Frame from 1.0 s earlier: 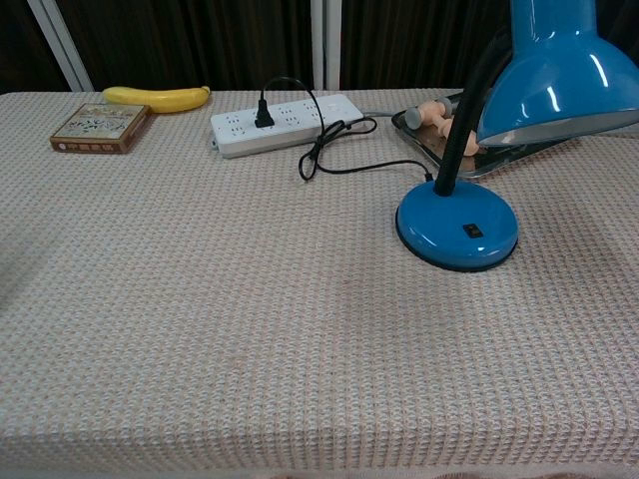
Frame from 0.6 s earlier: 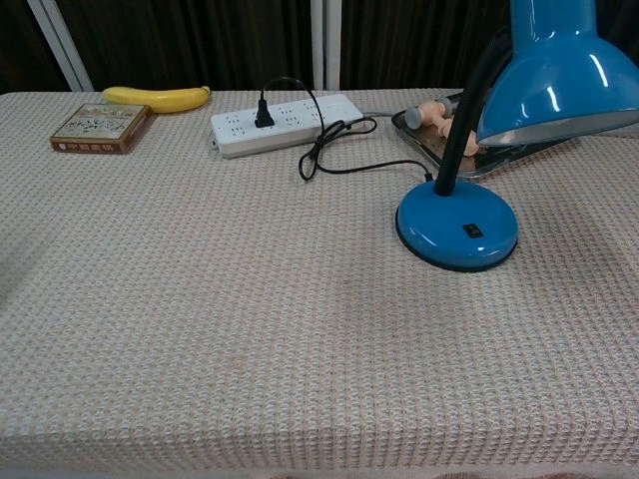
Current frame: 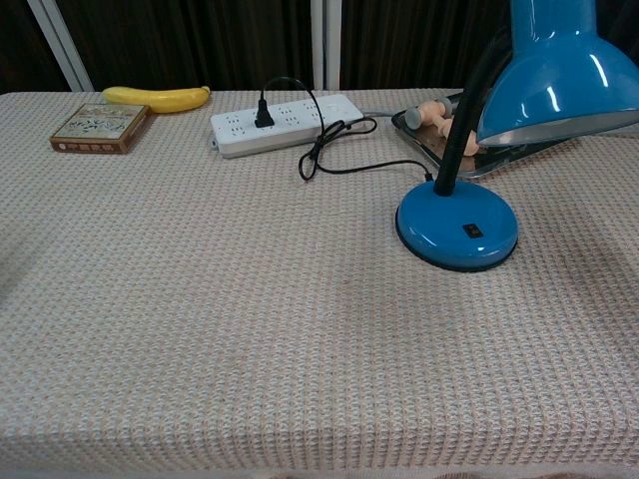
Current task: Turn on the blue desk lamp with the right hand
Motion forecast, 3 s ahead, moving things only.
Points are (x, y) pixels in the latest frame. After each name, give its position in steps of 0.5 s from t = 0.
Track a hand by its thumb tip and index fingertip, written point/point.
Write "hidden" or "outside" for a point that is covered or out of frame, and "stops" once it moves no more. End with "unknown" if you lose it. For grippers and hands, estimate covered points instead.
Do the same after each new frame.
right robot hand: outside (578, 231)/(512, 206) (552, 229)/(495, 213) (551, 250)/(478, 221) (550, 254)/(472, 224) (579, 227)/(501, 194) outside

